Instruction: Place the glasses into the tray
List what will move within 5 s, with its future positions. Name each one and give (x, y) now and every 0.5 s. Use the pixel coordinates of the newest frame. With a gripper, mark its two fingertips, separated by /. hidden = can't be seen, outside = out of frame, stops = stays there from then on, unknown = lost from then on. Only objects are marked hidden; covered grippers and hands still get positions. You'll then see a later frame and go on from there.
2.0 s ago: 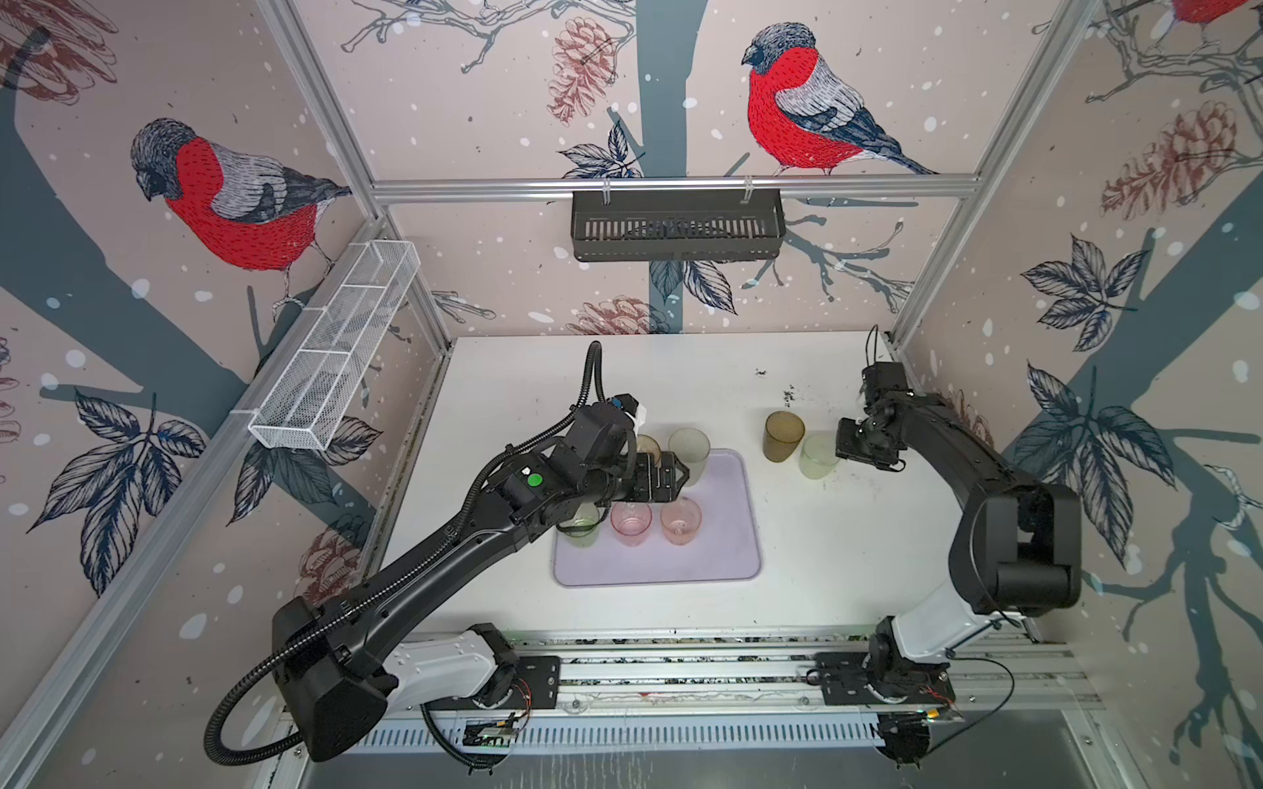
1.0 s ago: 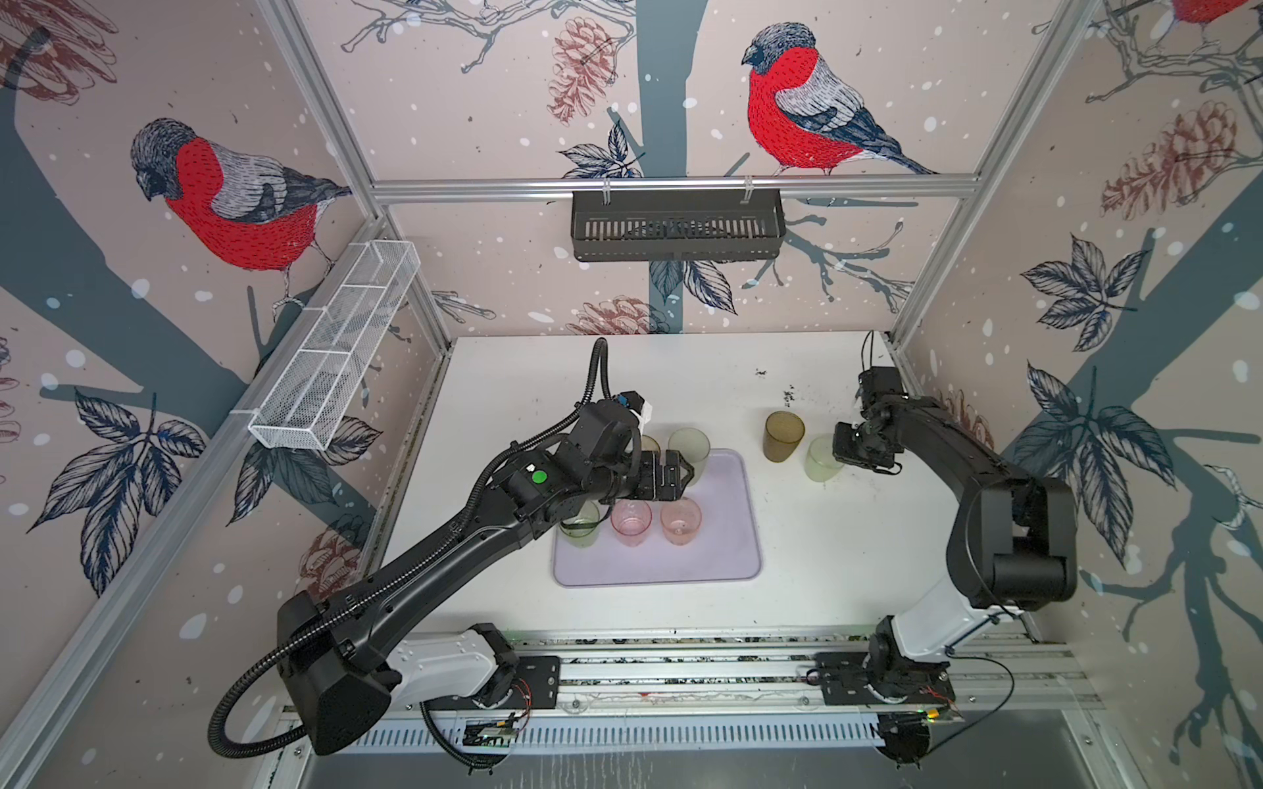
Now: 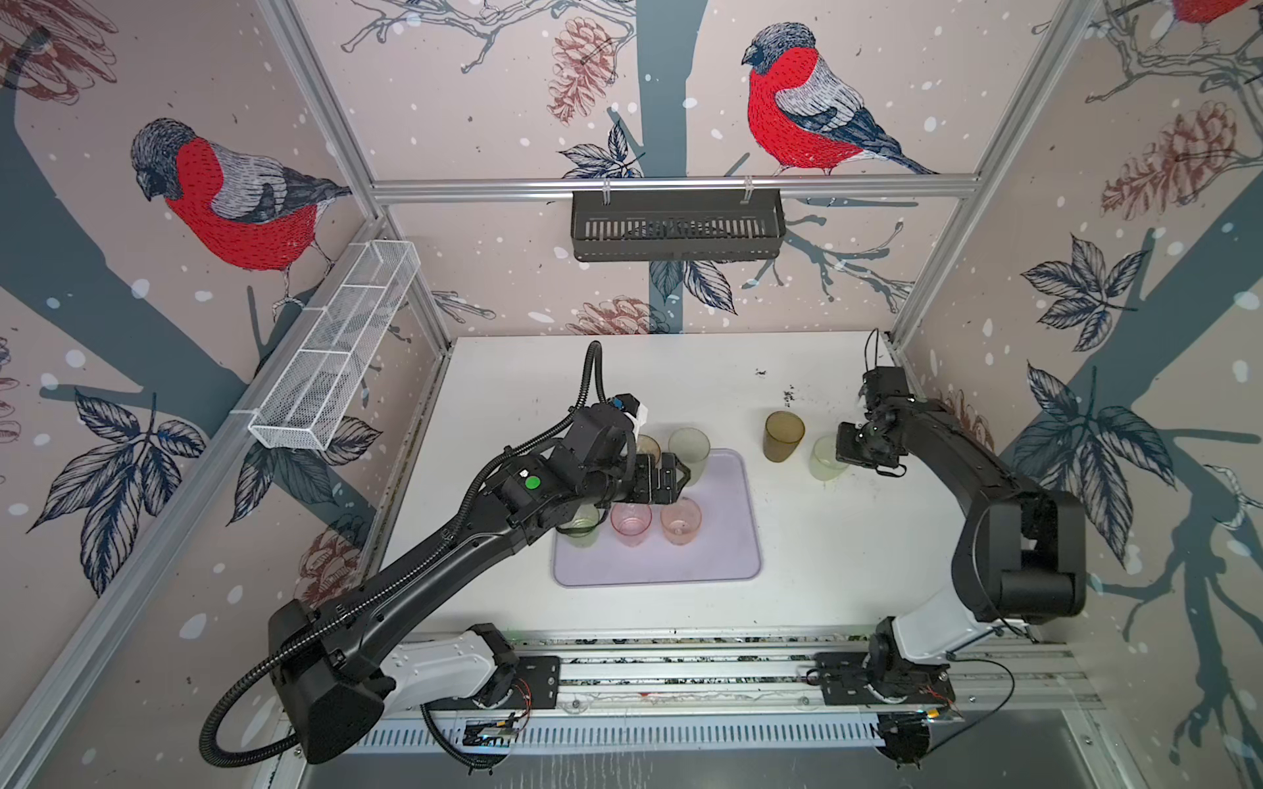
small pale green glass: (827, 458) (831, 469) (800, 469) (766, 464) (746, 457) (738, 456) (733, 457) stops
robot's left gripper: (641, 474)/(690, 475) (632, 478)/(681, 479) (627, 483)/(676, 484) (622, 487)/(671, 487) stops
robot's right gripper: (848, 454)/(850, 454) (852, 469)/(854, 470) (819, 468)/(821, 469) (784, 457)/(785, 457) (763, 450)/(765, 450) (756, 449)/(757, 449) (751, 449)/(753, 449) stops

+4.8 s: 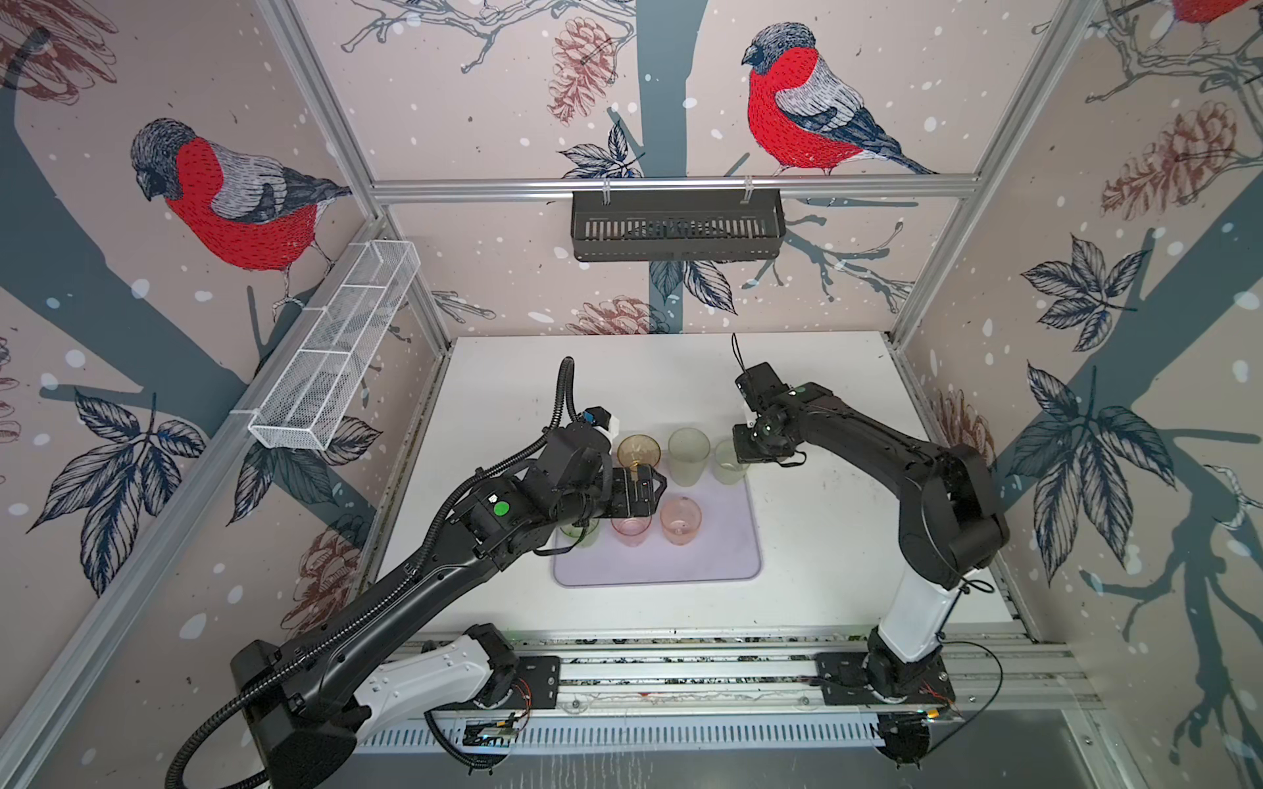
robot's left gripper: (616, 485)/(665, 483) (615, 485)/(665, 483) (615, 485)/(665, 483) (619, 483)/(668, 481) (640, 473)/(689, 473) (674, 468)/(725, 473) (698, 468)/(750, 478) (708, 467)/(760, 479) (719, 466)/(771, 483) stops
robot's right gripper: (746, 453)/(748, 453) (742, 453)/(749, 453) (738, 447)/(757, 447) (745, 435)/(776, 436) (783, 425)/(819, 428) (814, 423)/(849, 429) (807, 421)/(839, 426) (798, 424)/(827, 427) (795, 423)/(818, 426) (793, 422)/(811, 423) (793, 423)/(805, 424)

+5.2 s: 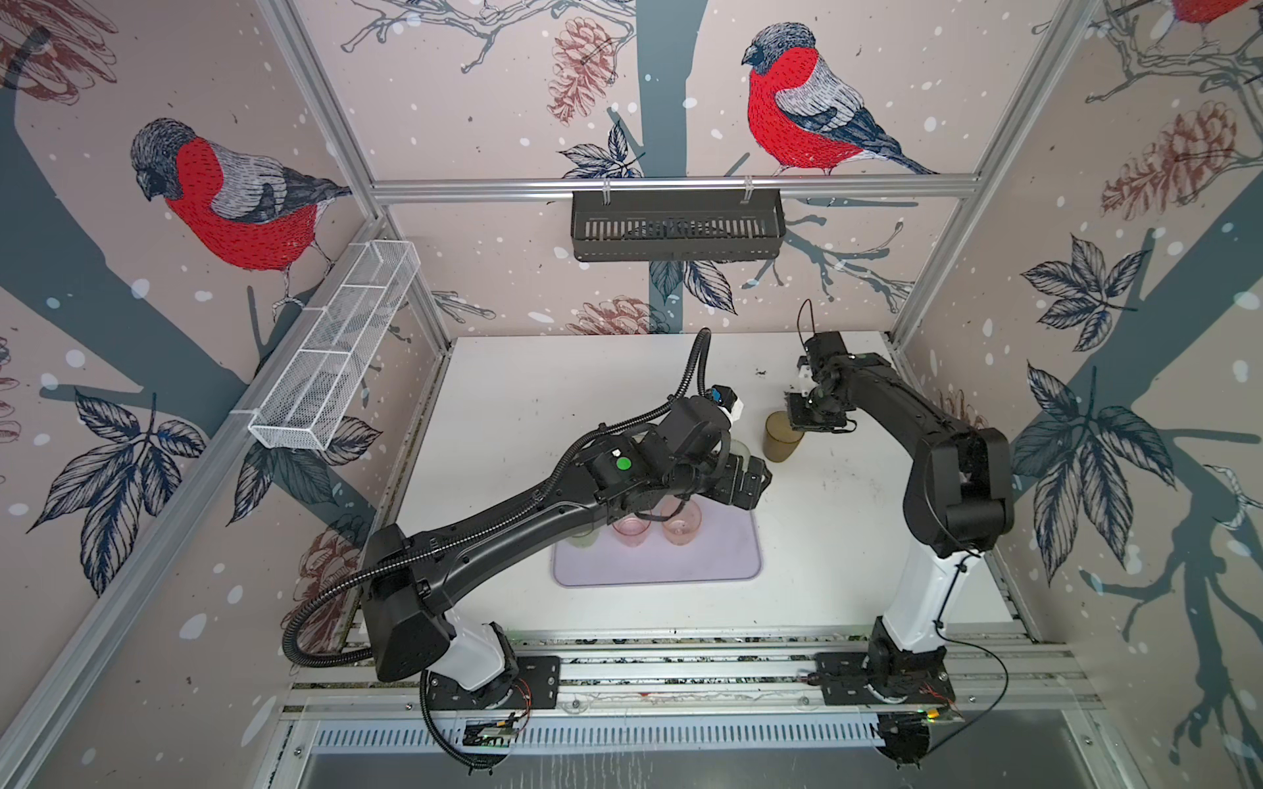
tall brown glass: (782, 436) (782, 436) (782, 434) (783, 427) (784, 427) (785, 436) (782, 461) (764, 486) (747, 499) (735, 503) (734, 510)
robot's left gripper: (718, 462)/(770, 479) (715, 462)/(767, 479) (709, 462)/(762, 479) (704, 465)/(757, 481) (699, 467)/(751, 482) (672, 470)/(722, 481) (658, 472)/(707, 479) (647, 482)/(697, 487) (633, 492)/(684, 497) stops
robot's right gripper: (794, 423)/(804, 424) (795, 424)/(801, 425) (798, 425)/(801, 425) (800, 419)/(802, 419) (805, 418)/(807, 418) (807, 429)/(809, 429) (802, 455)/(804, 455) (783, 481)/(785, 481) (761, 493)/(763, 493) (752, 497)/(754, 497) (751, 503)/(752, 503)

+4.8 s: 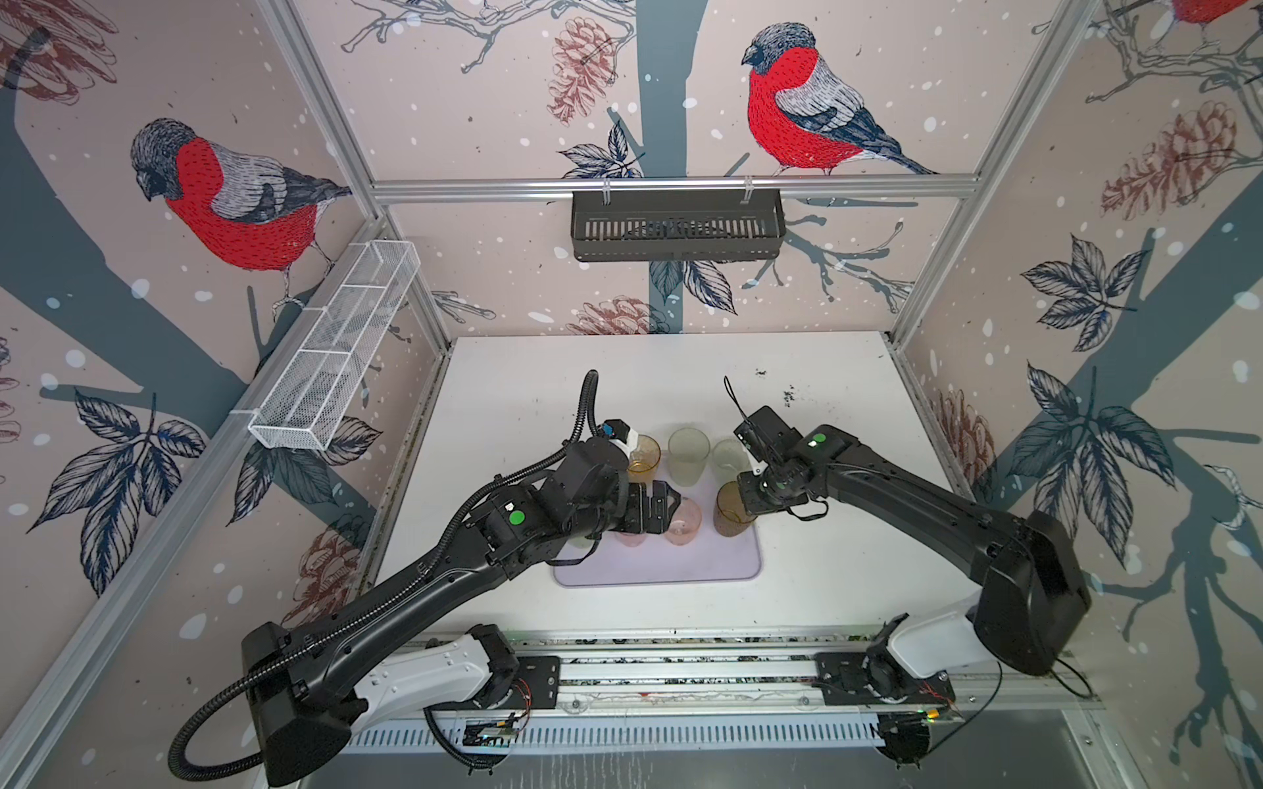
robot's right gripper: (751, 501)/(752, 501) (750, 506)/(752, 505) (750, 508)/(752, 508) (750, 509)/(751, 508) (748, 509)/(752, 509) (745, 509)/(755, 507) (740, 503)/(759, 501) (758, 479)/(781, 480) (784, 488)/(804, 492) (764, 494)/(780, 498) (752, 497)/(766, 500)

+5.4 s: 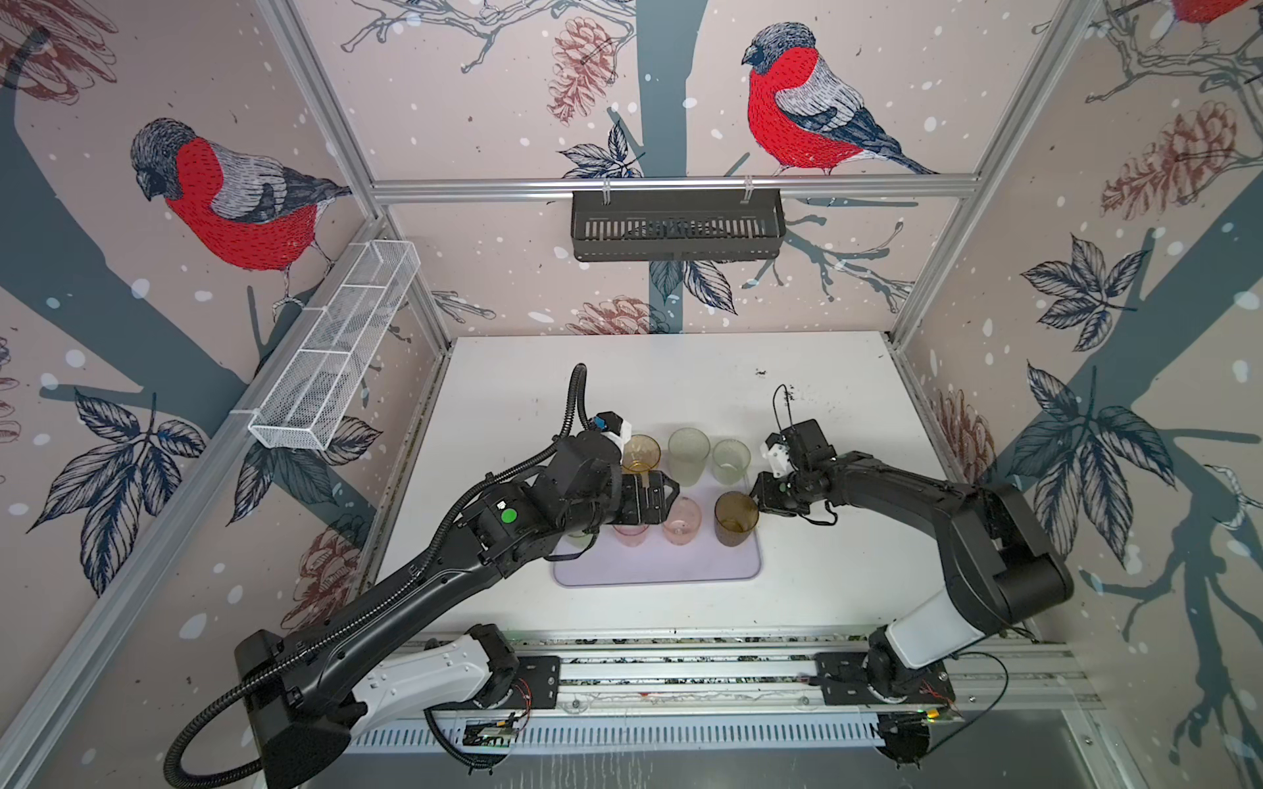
robot's left gripper: (628, 488)/(678, 488) (628, 488)/(677, 487) (627, 488)/(677, 487) (628, 488)/(677, 487) (628, 488)/(678, 487) (623, 482)/(673, 480) (575, 465)/(624, 456) (518, 467)/(570, 451) (475, 489)/(528, 468) (463, 499)/(515, 479) (462, 479)/(511, 461)
robot's right gripper: (746, 499)/(756, 501) (745, 499)/(752, 501) (747, 499)/(751, 500) (758, 500)/(761, 501) (764, 499)/(774, 501) (781, 478)/(796, 481) (819, 450)/(843, 457) (837, 431)/(886, 447) (878, 431)/(928, 458) (875, 457)/(925, 480) (863, 449)/(912, 467)

